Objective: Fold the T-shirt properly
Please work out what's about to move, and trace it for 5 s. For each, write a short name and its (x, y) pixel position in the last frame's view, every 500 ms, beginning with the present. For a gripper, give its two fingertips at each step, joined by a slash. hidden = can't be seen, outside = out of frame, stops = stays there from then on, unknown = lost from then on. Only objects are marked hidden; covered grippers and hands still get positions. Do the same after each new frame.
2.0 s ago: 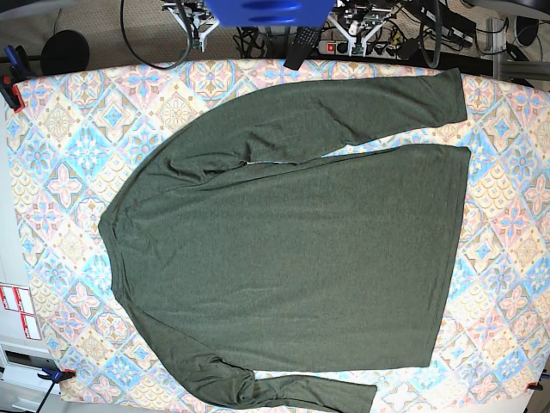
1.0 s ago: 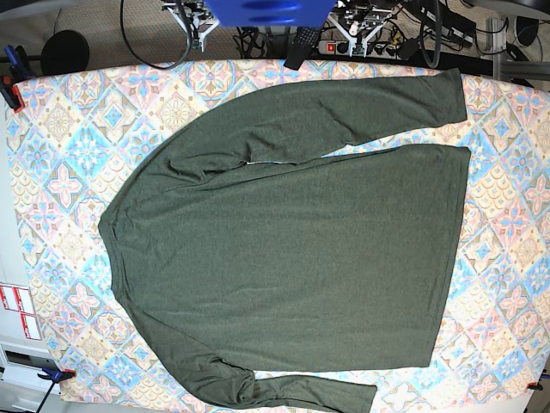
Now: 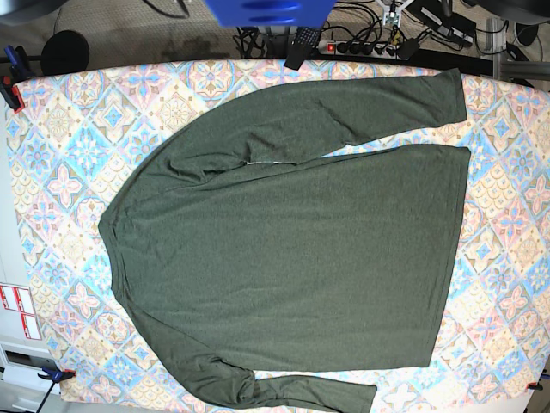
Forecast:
robot's left gripper: outside outside (396, 24)/(394, 24) (431, 54)/(419, 55) (443, 77)/(427, 85) (457, 74)/(445, 86) (448, 73)/(436, 85) (433, 71)/(427, 75) (437, 82)/(436, 82) (444, 108)/(443, 108) (444, 109)/(443, 109)
robot's right gripper: outside outside (128, 14)/(128, 14) (124, 37)/(124, 37) (130, 58)/(130, 58) (135, 63)/(135, 63) (135, 63)/(135, 63) (135, 63)/(135, 63) (142, 64)/(142, 64) (161, 96)/(154, 95) (164, 138)/(144, 137)

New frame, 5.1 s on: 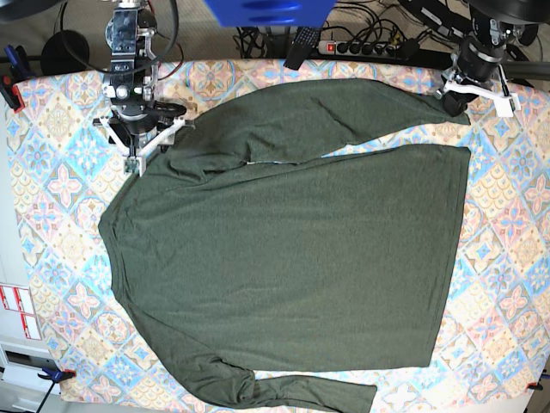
dark green long-sleeved T-shirt: (290, 246) (290, 246) (290, 246) (290, 246) (290, 246) (290, 246) (290, 246) (291, 244) (293, 243) (289, 254) (289, 260)
robot's left gripper: (444, 109)/(443, 109) (444, 109)/(443, 109) (444, 102)/(443, 102) (444, 102)/(443, 102) (444, 101)/(443, 102) (444, 101)/(443, 101) (444, 101)/(443, 102) (447, 95)/(446, 96) (472, 100)/(471, 100) (487, 190)/(486, 190) (468, 191)/(467, 191)
robot's right gripper: (165, 142)/(143, 141) (172, 159)/(151, 156) (168, 167)/(153, 157) (158, 163)/(150, 157) (151, 150)/(135, 138) (152, 164)/(137, 152) (143, 160)/(140, 158) (145, 144)/(144, 143) (147, 131)/(146, 130) (148, 157)/(148, 156) (148, 170)/(148, 170)

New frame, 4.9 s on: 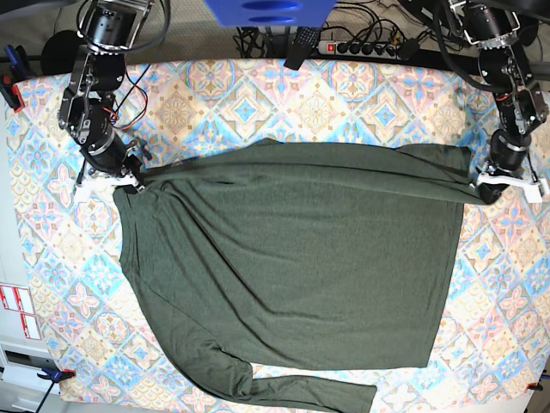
dark green long-sleeved T-shirt: (289, 260) (289, 260) (289, 260) (289, 260) (289, 260) (289, 260) (289, 260) (289, 257) (290, 245) stops
robot's left gripper: (477, 195)/(476, 195) (461, 172)/(451, 179) (456, 145)/(446, 151) (455, 144)/(445, 151) (454, 147)/(445, 155) (453, 157)/(444, 165) (447, 161)/(446, 161) (447, 147)/(446, 148) (451, 117)/(450, 117) (473, 112)/(471, 112) (477, 153)/(476, 154)
robot's right gripper: (146, 178)/(146, 177) (147, 172)/(146, 172) (147, 173)/(146, 173) (147, 173)/(147, 173) (147, 173)/(147, 173) (147, 172)/(147, 172) (148, 171)/(148, 171) (150, 162)/(149, 162) (148, 137)/(147, 136) (142, 137)/(141, 137) (141, 186)/(141, 186)

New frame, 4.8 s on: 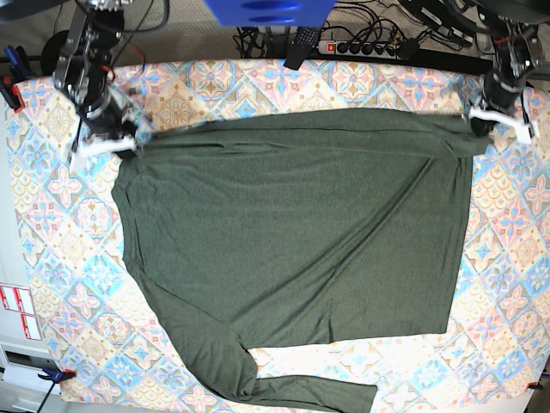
dark green long-sleeved T-shirt: (294, 235) (291, 252) (291, 265) (291, 272) stops
robot's left gripper: (474, 131)/(473, 132) (482, 189)/(481, 190) (489, 218)/(488, 219) (487, 227)/(486, 228) (485, 228)/(483, 230) (488, 207)/(474, 216) (475, 179)/(462, 188) (464, 179)/(453, 190) (452, 191)/(442, 202) (438, 195)/(437, 197) (439, 195)/(437, 196)
robot's right gripper: (141, 155)/(141, 155) (144, 202)/(144, 202) (148, 220)/(148, 220) (149, 247)/(149, 246) (153, 241)/(152, 241) (158, 225)/(150, 213) (159, 214)/(151, 202) (159, 214)/(151, 202) (159, 213)/(151, 201) (144, 207)/(137, 194) (150, 214)/(143, 197)

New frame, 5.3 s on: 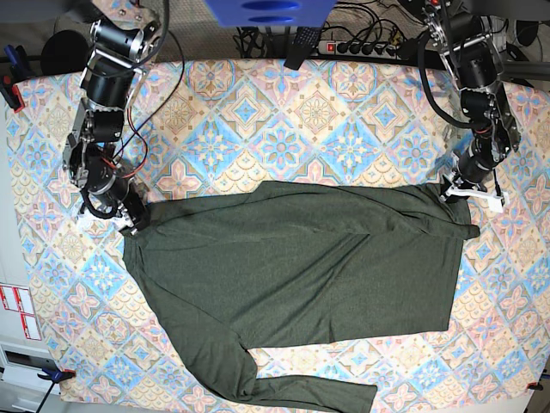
dark green long-sleeved T-shirt: (292, 273) (293, 262) (293, 248) (292, 221) (293, 195) stops
robot's left gripper: (444, 192)/(443, 193) (448, 190)/(446, 191) (459, 159)/(458, 161) (465, 124)/(463, 125) (473, 114)/(472, 114) (476, 107)/(467, 111) (478, 103)/(467, 107) (506, 127)/(495, 131) (510, 194)/(499, 200) (498, 233)/(489, 241) (463, 240)/(452, 245)
robot's right gripper: (153, 221)/(145, 205) (152, 214)/(151, 212) (134, 182)/(134, 181) (128, 131)/(128, 130) (130, 110)/(130, 109) (131, 109)/(129, 105) (120, 105)/(116, 94) (95, 121)/(91, 110) (124, 179)/(118, 169) (144, 222)/(133, 214) (151, 209)/(140, 202)

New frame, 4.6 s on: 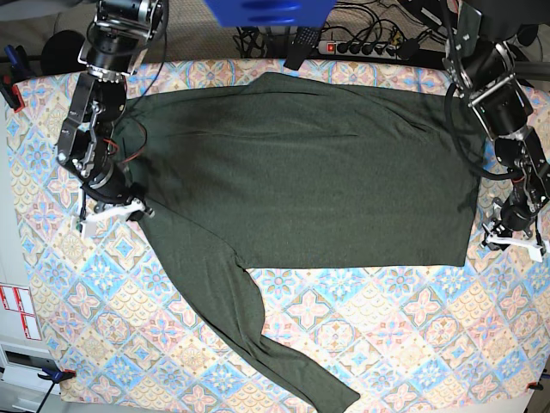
dark green long-sleeved T-shirt: (293, 192) (293, 192) (293, 192) (293, 192) (293, 192) (291, 191) (289, 189) (287, 188) (286, 186) (284, 184) (280, 178)
robot's left gripper: (494, 234)/(485, 242) (465, 239)/(454, 245) (476, 236)/(461, 245) (474, 228)/(455, 240) (451, 233)/(445, 235) (449, 228)/(448, 229) (453, 212)/(452, 212) (469, 209)/(467, 209) (465, 204)/(464, 204) (466, 206)/(464, 206) (468, 194)/(467, 194)
robot's right gripper: (149, 206)/(137, 199) (152, 212)/(140, 204) (156, 212)/(144, 204) (162, 212)/(150, 204) (162, 212)/(150, 204) (167, 211)/(155, 203) (166, 246)/(146, 239) (162, 231)/(141, 227) (155, 226)/(149, 225) (158, 230)/(158, 230) (139, 217)/(138, 217)

